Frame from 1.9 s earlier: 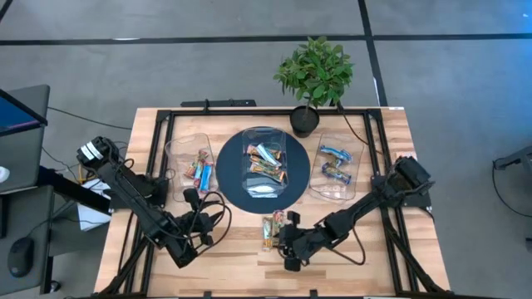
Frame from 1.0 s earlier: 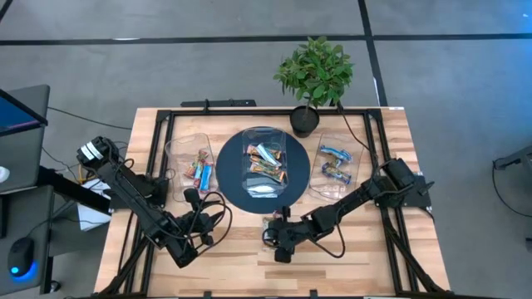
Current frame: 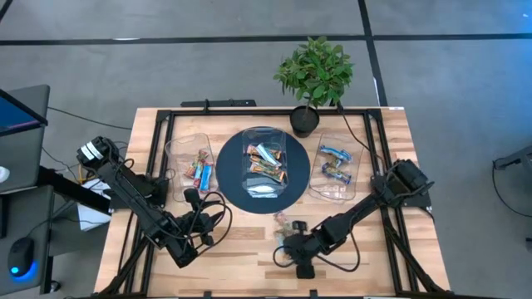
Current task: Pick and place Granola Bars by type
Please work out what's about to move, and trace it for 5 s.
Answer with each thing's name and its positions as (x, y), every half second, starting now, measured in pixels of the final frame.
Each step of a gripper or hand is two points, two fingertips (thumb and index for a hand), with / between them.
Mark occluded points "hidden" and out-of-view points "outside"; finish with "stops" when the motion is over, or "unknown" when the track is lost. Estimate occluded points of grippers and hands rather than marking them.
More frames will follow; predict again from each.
orange granola bar: (282, 243) hidden hidden hidden hidden hidden hidden hidden (263, 176) stops
pink and blue granola bar: (287, 228) (295, 223) (303, 218) (310, 214) stops
robot's right gripper: (289, 259)/(288, 252) (293, 253)/(294, 246) (294, 249)/(292, 240) (296, 251)/(292, 238) (292, 249)/(291, 242) (272, 222)/(272, 219) (263, 162)/(265, 160) (263, 158)/(267, 152) (267, 179)/(270, 167) (303, 212)/(304, 203) (315, 216)/(316, 210)

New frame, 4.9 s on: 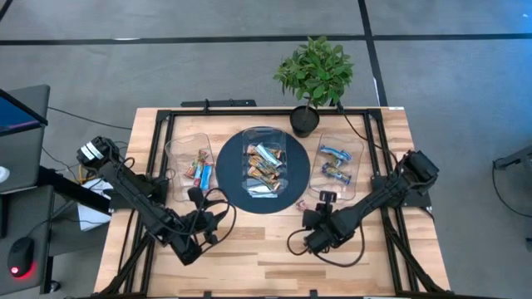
pink and blue granola bar: (310, 214) (310, 214) (298, 225) (294, 225) (290, 226) (286, 226) (276, 228) (266, 229) stops
robot's left gripper: (224, 200)/(227, 210) (225, 200)/(228, 210) (225, 200)/(228, 210) (225, 200)/(228, 210) (226, 201)/(229, 211) (226, 201)/(229, 211) (234, 214)/(235, 224) (261, 228)/(259, 238) (268, 225)/(266, 235) (265, 224)/(264, 234) (263, 228)/(262, 237)
robot's right gripper: (315, 215)/(316, 209) (314, 217)/(315, 212) (301, 228)/(302, 222) (292, 229)/(292, 223) (301, 231)/(302, 225) (276, 236)/(276, 230) (284, 230)/(284, 224) (308, 224)/(309, 218) (324, 242)/(326, 236) stops

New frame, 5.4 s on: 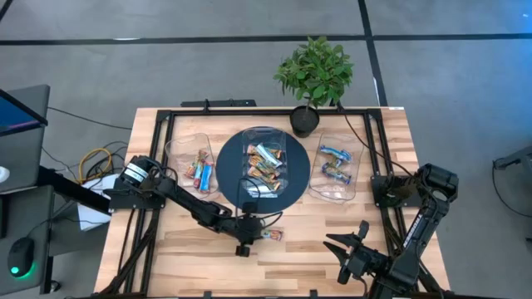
pink and blue granola bar: (265, 233) (266, 233) hidden hidden hidden (185, 158) (187, 158) stops
robot's left gripper: (264, 228)/(263, 235) (264, 230)/(263, 234) (264, 231)/(263, 235) (235, 199)/(236, 203) (207, 175)/(209, 179) (180, 160)/(184, 163) (182, 160)/(186, 162) (187, 155)/(191, 157) (186, 153)/(193, 157) (192, 156)/(198, 162) (241, 153)/(245, 161)
robot's right gripper: (324, 241)/(326, 235) (324, 241)/(326, 235) (324, 241)/(326, 235) (324, 242)/(326, 235) (323, 241)/(325, 235) (321, 237)/(323, 231) (319, 234)/(321, 228) (319, 235)/(321, 229) (319, 235)/(321, 229) (317, 241)/(320, 235) (316, 190)/(319, 183)

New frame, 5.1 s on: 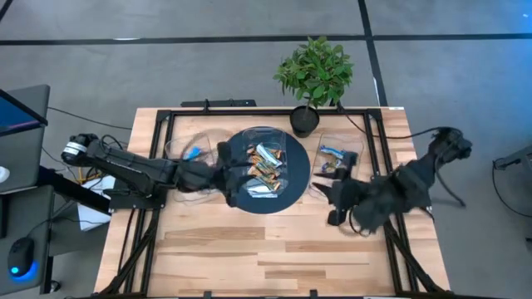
robot's left gripper: (254, 161)/(255, 171) (252, 146)/(253, 157) (228, 152)/(225, 163) (202, 146)/(202, 157) (198, 156)/(198, 166) (204, 160)/(205, 169) (205, 163)/(205, 173) stops
robot's right gripper: (314, 184)/(316, 176) (326, 171)/(325, 163) (338, 165)/(338, 158) (347, 165)/(346, 159) (338, 174)/(338, 167) (338, 176)/(338, 170) (336, 181)/(335, 175) (333, 181)/(332, 175) (332, 176)/(332, 170) (330, 181)/(330, 175) (331, 182)/(330, 177)

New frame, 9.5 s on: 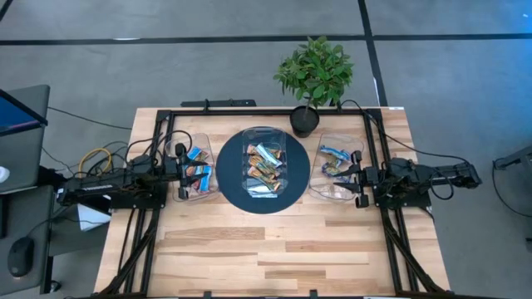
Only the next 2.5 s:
human hand: outside outside (0, 277)/(7, 259) (0, 259)/(12, 243) stops

